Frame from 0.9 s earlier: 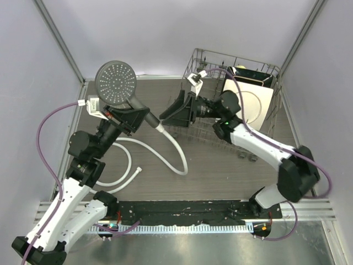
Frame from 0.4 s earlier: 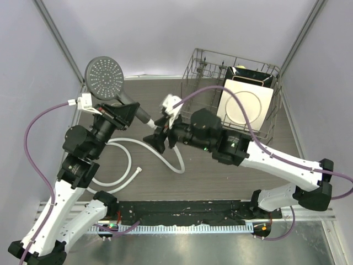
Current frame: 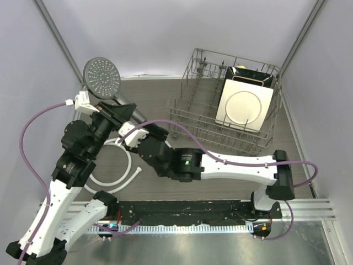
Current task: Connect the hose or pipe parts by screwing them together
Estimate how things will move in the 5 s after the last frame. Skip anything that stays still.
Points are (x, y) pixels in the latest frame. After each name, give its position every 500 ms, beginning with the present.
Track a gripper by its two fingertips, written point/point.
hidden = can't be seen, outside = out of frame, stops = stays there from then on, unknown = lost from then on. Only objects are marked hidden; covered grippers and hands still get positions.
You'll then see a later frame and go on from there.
grey shower head: (109, 86) (104, 91) (116, 93) (125, 92) (122, 99) (133, 109) (143, 118) (145, 122) (146, 125) stops
white flexible hose: (133, 162) (133, 162) (136, 162) (136, 163) (131, 166) (131, 166) (130, 167) (128, 167) stops
robot's left gripper: (130, 105)/(133, 104) (129, 109)/(132, 108) (140, 110)/(142, 111) (141, 110)/(145, 110) (129, 117)/(132, 115) (133, 130)/(134, 127) (144, 129)/(146, 126) (144, 131)/(148, 126) (126, 123)/(140, 113) (126, 116)/(141, 112) (133, 125)/(146, 129)
robot's right gripper: (142, 135)/(151, 123) (146, 128)/(149, 124) (150, 136)/(151, 132) (161, 138)/(168, 122) (188, 134)/(202, 120) (197, 131)/(214, 123) (198, 130)/(216, 123) (202, 130)/(221, 123) (203, 130)/(222, 123) (202, 127)/(222, 121) (202, 119)/(221, 116)

